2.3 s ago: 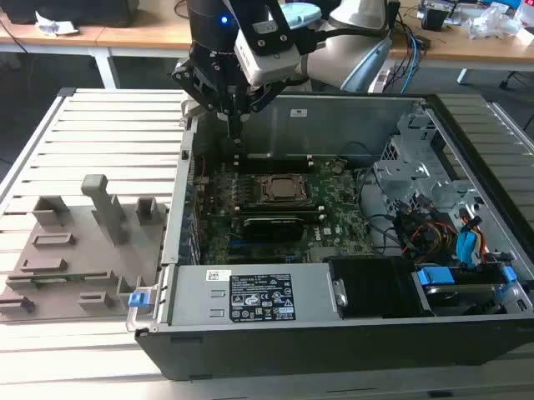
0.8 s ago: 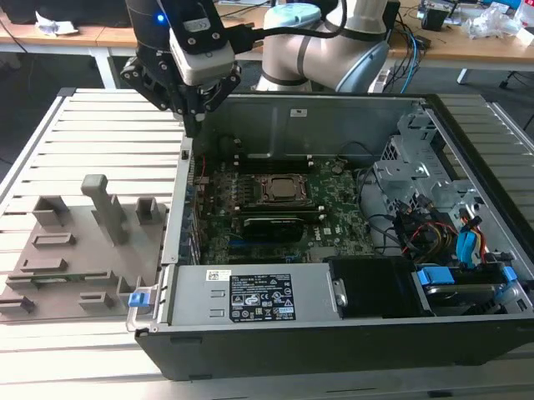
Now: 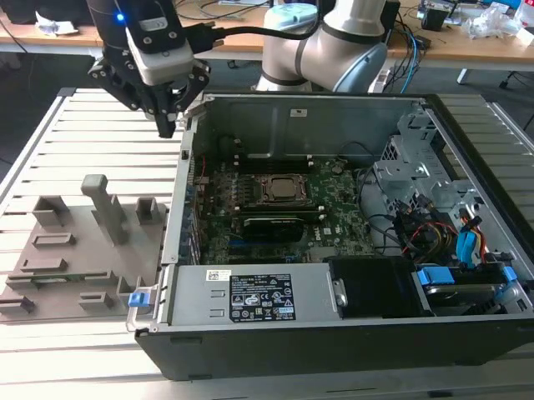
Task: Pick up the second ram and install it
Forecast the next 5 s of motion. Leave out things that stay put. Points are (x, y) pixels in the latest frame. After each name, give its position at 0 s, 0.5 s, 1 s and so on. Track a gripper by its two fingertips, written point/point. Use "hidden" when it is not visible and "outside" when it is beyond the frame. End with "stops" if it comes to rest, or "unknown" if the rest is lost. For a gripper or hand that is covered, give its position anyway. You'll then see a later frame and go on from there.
gripper: (165, 149)/(164, 149) (147, 149)/(147, 149) (134, 150)/(134, 150) (123, 150)/(122, 150) (109, 150)/(109, 150) (98, 151)/(98, 151) (88, 151)/(88, 151) (80, 151)/(79, 151) (68, 151)/(67, 151) (53, 152)/(52, 152) (47, 152)/(47, 152)

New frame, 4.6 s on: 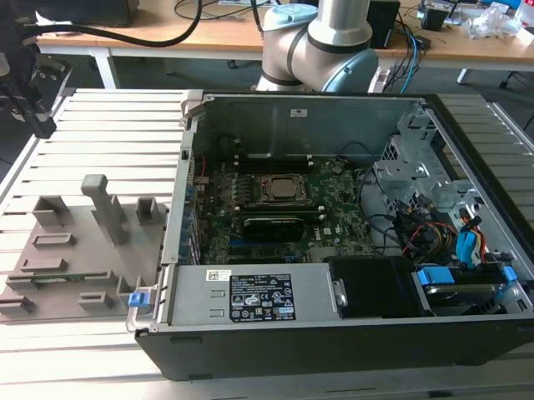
gripper: (50, 152)/(50, 152) (46, 155)/(46, 155) (41, 166)/(40, 166) (33, 181)/(33, 181) (28, 191)/(28, 191) (20, 211)/(19, 211) stops

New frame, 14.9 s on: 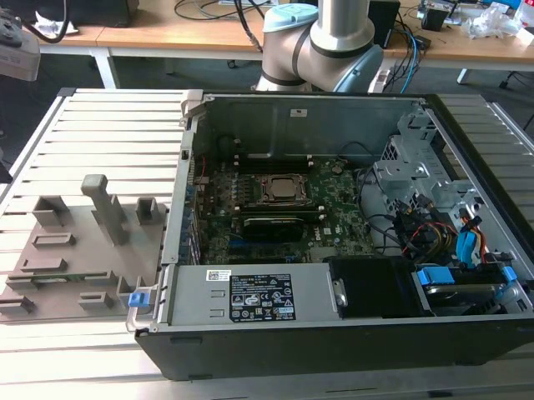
gripper: (14, 202)/outside (16, 204)/(2, 228) (17, 205)/(3, 229) (19, 207)/(5, 231) (20, 209)/(6, 233) (21, 211)/(8, 235) (24, 213)/(10, 237) (25, 215)/(12, 239) (27, 217)/(14, 241) (30, 221)/(17, 244) (32, 223)/(20, 246)

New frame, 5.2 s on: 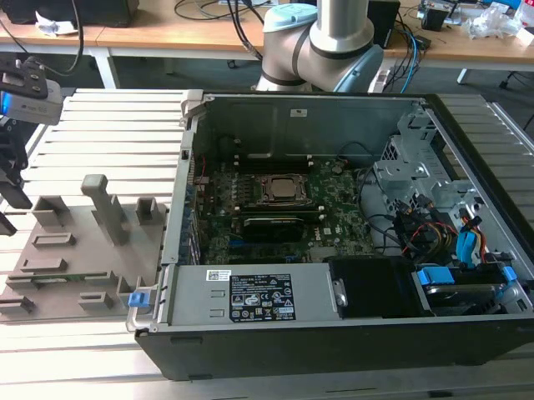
gripper: (32, 224)/(20, 247) (35, 227)/(23, 250) (36, 229)/(25, 252) (38, 231)/(26, 253) (39, 232)/(28, 255) (41, 234)/(30, 257) (42, 236)/(31, 259) (43, 237)/(32, 260) (44, 239)/(33, 261) (46, 240)/(35, 262) (48, 243)/(37, 265)

